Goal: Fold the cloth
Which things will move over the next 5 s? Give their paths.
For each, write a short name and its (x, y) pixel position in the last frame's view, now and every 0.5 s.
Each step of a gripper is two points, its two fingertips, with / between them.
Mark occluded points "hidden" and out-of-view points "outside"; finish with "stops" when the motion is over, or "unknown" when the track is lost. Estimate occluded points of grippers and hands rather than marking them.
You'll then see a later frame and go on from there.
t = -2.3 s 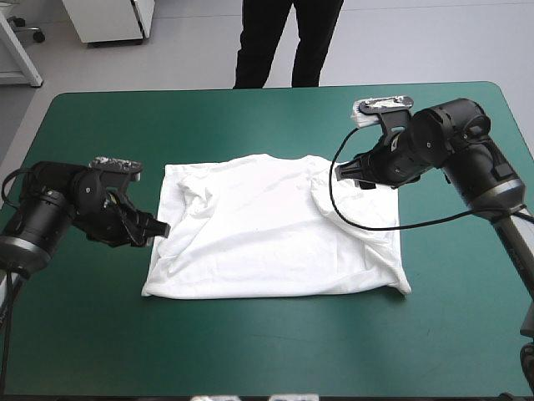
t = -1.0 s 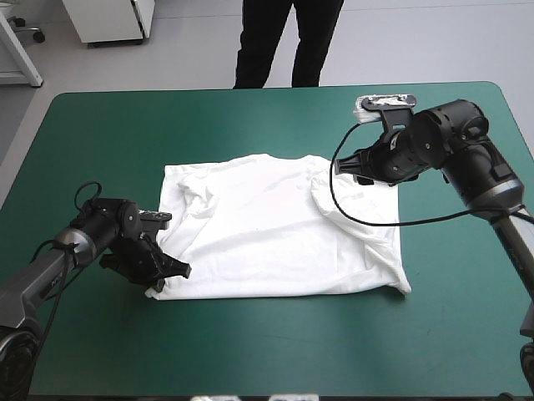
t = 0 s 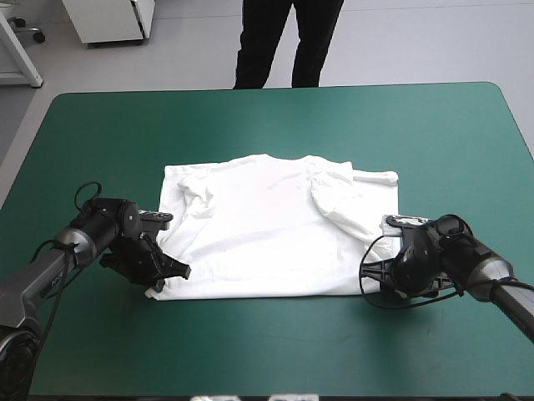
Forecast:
white cloth shirt: (278, 229) (278, 229) (278, 217) (278, 197) (278, 187) stops
left gripper: (162, 287)/(158, 291) (162, 287)/(158, 291) (167, 254)/(163, 258) (175, 199)/(171, 203) (187, 168)/(183, 172) (200, 165)/(191, 172) (224, 170)/(209, 179) (253, 176)/(234, 185) (282, 183)/(259, 191) (299, 194)/(276, 202) (300, 199)/(279, 206)
right gripper: (385, 284)/(403, 296) (391, 286)/(400, 293) (388, 252)/(393, 256) (380, 194)/(385, 197) (379, 167)/(384, 170) (376, 166)/(384, 173) (373, 163)/(385, 172) (373, 156)/(386, 167) (372, 150)/(388, 163) (374, 151)/(391, 163) (389, 156)/(417, 164)

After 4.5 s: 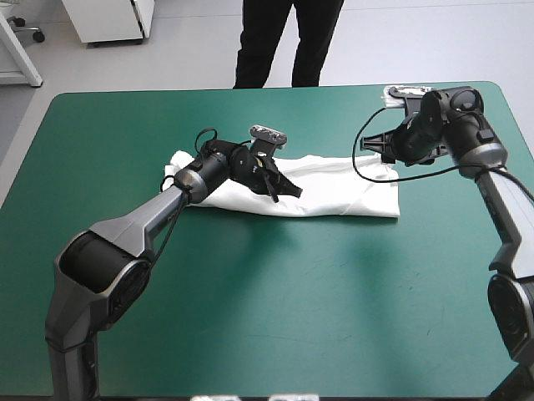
white cloth shirt: (279, 186) (279, 186) (279, 186) (277, 185) (272, 180) (261, 168) (259, 167) (244, 174) (237, 178) (232, 181) (229, 183)
left gripper: (299, 194)/(276, 202) (300, 199)/(279, 205) (300, 199)/(279, 206) (300, 199)/(279, 206) (300, 199)/(279, 206) (300, 199)/(279, 206) (269, 189)/(244, 195) (178, 211)/(186, 236) (146, 226)/(159, 259) (132, 239)/(141, 276) (126, 248)/(132, 288)
right gripper: (372, 150)/(388, 163) (389, 154)/(417, 161) (380, 181)/(406, 189) (370, 186)/(386, 191) (357, 169)/(361, 172) (327, 132)/(331, 138) (326, 130)/(330, 136) (289, 138)/(293, 143) (268, 141)/(275, 147) (253, 142)/(265, 149) (253, 154)/(265, 162)

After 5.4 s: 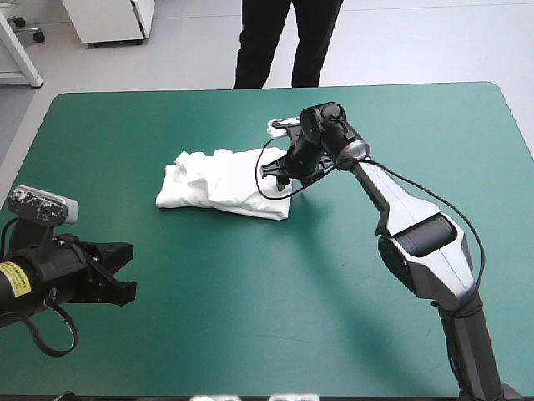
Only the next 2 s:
white cloth shirt: (229, 183) (230, 182) (271, 187) (368, 199) (444, 207)
right gripper: (277, 180)/(281, 189) (274, 186)/(277, 190) (317, 191)/(321, 194) (417, 202)/(422, 206) (494, 211)/(505, 217)

